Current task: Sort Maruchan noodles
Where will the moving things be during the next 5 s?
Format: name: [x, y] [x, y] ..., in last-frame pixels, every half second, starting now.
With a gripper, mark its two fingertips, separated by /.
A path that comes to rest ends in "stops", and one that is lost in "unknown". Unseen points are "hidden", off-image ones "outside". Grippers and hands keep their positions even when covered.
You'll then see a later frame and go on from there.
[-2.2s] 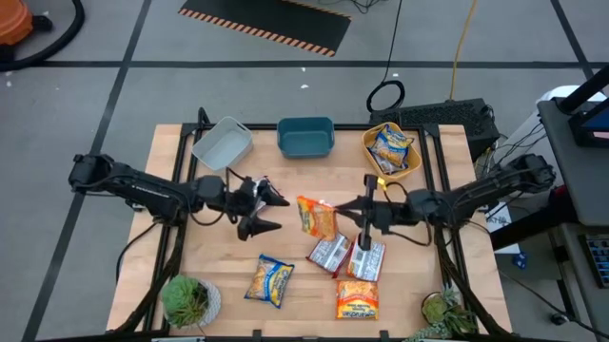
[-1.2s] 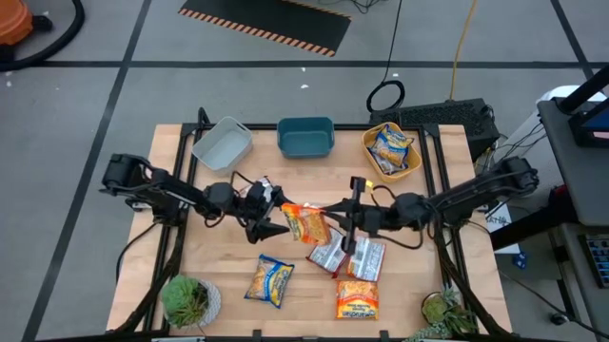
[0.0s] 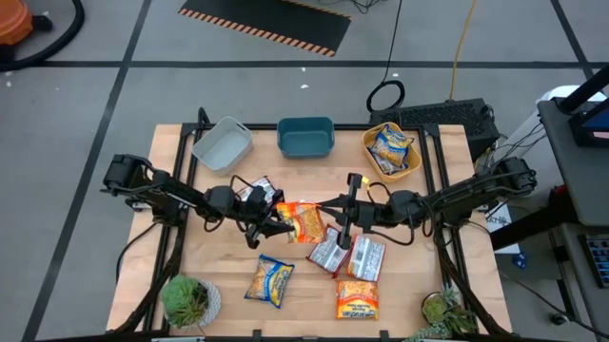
orange ramen packet: [302, 222] [301, 219] [298, 199] [280, 161] [259, 140] [239, 130] [221, 130] [220, 139] [230, 147] [234, 150] hidden
robot's left gripper: [298, 222]/[294, 229] [299, 220]/[294, 227] [295, 201]/[291, 207] [279, 164]/[277, 169] [253, 143]/[255, 147] [233, 128]/[238, 132] [212, 133]/[218, 138] [208, 135]/[214, 141] [206, 129]/[219, 140] [227, 144]/[238, 156] [263, 177]/[269, 192]
robot's right gripper: [314, 203]/[314, 203] [319, 194]/[321, 186] [344, 192]/[351, 181] [354, 210]/[360, 199] [357, 202]/[364, 192] [357, 202]/[364, 192] [358, 203]/[364, 192] [358, 205]/[365, 194] [358, 205]/[365, 194] [356, 209]/[362, 198] [358, 227]/[363, 216]

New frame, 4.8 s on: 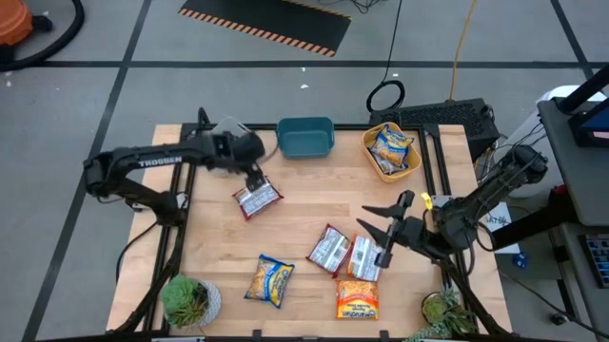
robot's left gripper: [252, 160]/[260, 174] [271, 191]/[275, 208] [271, 219]/[274, 237] [278, 246]/[278, 265] [268, 261]/[268, 282] [261, 275]/[260, 297] [266, 272]/[265, 294] [271, 265]/[271, 287] [279, 257]/[280, 278] [284, 251]/[283, 272] [287, 241]/[287, 261]
robot's right gripper: [357, 218]/[362, 207] [343, 245]/[348, 233] [320, 284]/[325, 271] [316, 312]/[318, 300] [325, 318]/[328, 308] outside/[330, 333] [337, 330]/[336, 319] [334, 325]/[333, 315] [341, 326]/[336, 311] [341, 318]/[335, 302] [332, 312]/[326, 296]

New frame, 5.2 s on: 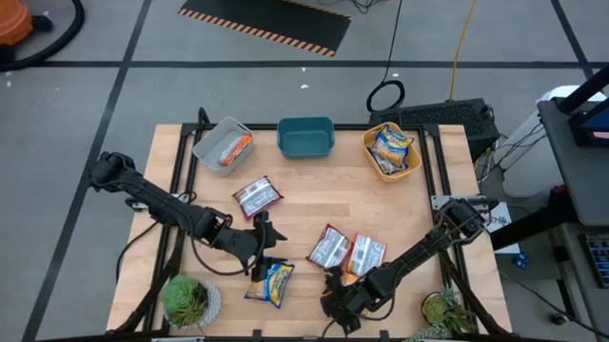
orange ramen packet: [358, 294] [359, 290] [356, 285] [344, 274] [329, 261] [328, 252] [336, 255] [351, 272] [349, 285] [344, 285] [341, 292]
orange and white ramen packet: [365, 256] [369, 253] [370, 243] stops
robot's left gripper: [287, 240]/[287, 259] [287, 241]/[287, 260] [288, 238]/[288, 258] [292, 233]/[292, 252] [294, 233]/[295, 252] [298, 227]/[301, 245] [323, 243]/[322, 259] [337, 259]/[328, 271] [342, 275]/[329, 289] [340, 279]/[325, 294] [341, 286]/[325, 302]
robot's right gripper: [329, 310]/[324, 294] [335, 304]/[333, 292] [334, 300]/[333, 298] [326, 292]/[326, 292] [324, 261]/[324, 261] [324, 246]/[324, 246] [332, 248]/[332, 248] [354, 271]/[354, 271] [351, 289]/[351, 289] [342, 279]/[342, 279] [340, 286]/[340, 286]

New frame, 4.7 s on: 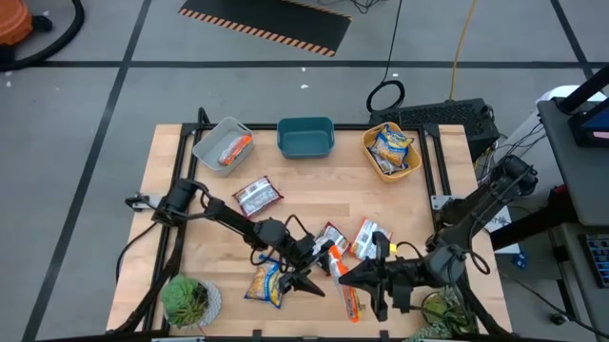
orange ramen packet: [344, 283] [337, 303] [333, 306] [334, 301] [335, 301] [333, 302] [333, 301] [332, 302] [330, 303] [328, 304] [333, 295]
robot's left gripper: [339, 282]/[324, 297] [343, 283]/[329, 299] [342, 287]/[326, 303] [340, 294]/[325, 309] [336, 306]/[322, 322] [337, 305]/[326, 322] [335, 307]/[325, 325] [333, 307]/[324, 324] [335, 301]/[326, 319] [335, 296]/[327, 313] [335, 293]/[329, 310]
robot's right gripper: [340, 280]/[340, 280] [341, 291]/[341, 291] [338, 287]/[338, 287] [333, 271]/[333, 271] [347, 279]/[347, 279] [356, 299]/[356, 296] [357, 300]/[356, 293] [359, 297]/[359, 290] [357, 299]/[356, 293] [348, 293]/[348, 293] [342, 277]/[342, 277]

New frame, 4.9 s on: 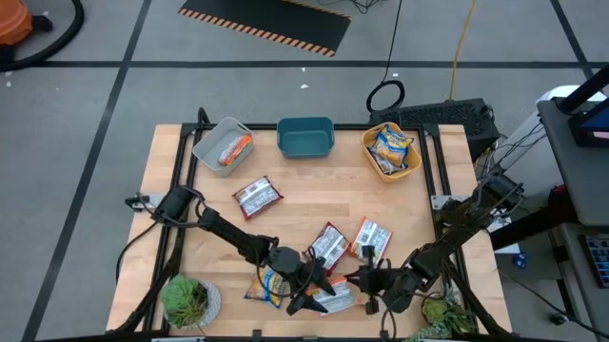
orange ramen packet: [333, 295] [334, 294] [327, 292] [325, 279] [322, 267] [320, 255] [323, 239] [286, 179] [253, 146] [241, 146] [229, 146]
dark red ramen packet: [327, 248] [327, 248] [327, 248] [328, 244] [329, 241] [329, 237] [330, 234] stops
robot's left gripper: [335, 295]/[327, 312] [338, 285]/[334, 303] [330, 272]/[327, 291] [325, 273]/[322, 290] [329, 259]/[329, 276] [331, 250]/[332, 259] [330, 238]/[331, 247] [287, 170]/[292, 178] [234, 118]/[242, 122] [232, 121]/[240, 126] [226, 129]/[235, 134]
robot's right gripper: [343, 278]/[343, 278] [342, 277]/[342, 277] [341, 279]/[341, 279] [334, 274]/[334, 274] [330, 257]/[330, 257] [334, 245]/[334, 245] [354, 242]/[358, 235] [373, 222]/[380, 214] [375, 221]/[381, 212] [373, 226]/[378, 216] [371, 229]/[376, 219]

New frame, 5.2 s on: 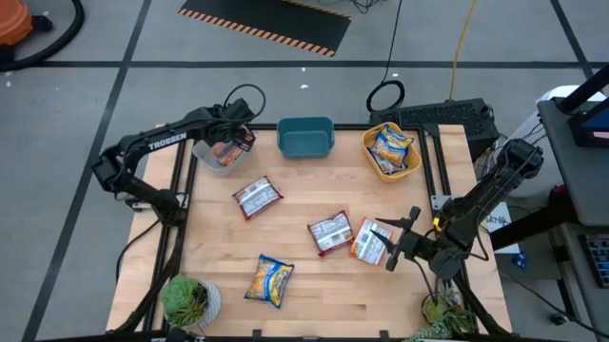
robot's left gripper: [224, 128]/[237, 135] [243, 140]/[255, 150] [264, 176]/[275, 190] [275, 200]/[282, 217] [272, 229]/[276, 249] [275, 242]/[278, 263] [276, 247]/[278, 268] [278, 243]/[279, 263] [280, 232]/[278, 252] [282, 220]/[280, 239] [293, 212]/[290, 231]
robot's right gripper: [371, 229]/[376, 219] [372, 228]/[377, 218] [355, 249]/[356, 238] [325, 274]/[324, 264] [320, 275]/[319, 265] [319, 264]/[315, 253] [323, 259]/[319, 250] [322, 254]/[322, 254] [321, 247]/[321, 247] [336, 250]/[332, 243] [338, 259]/[330, 250]

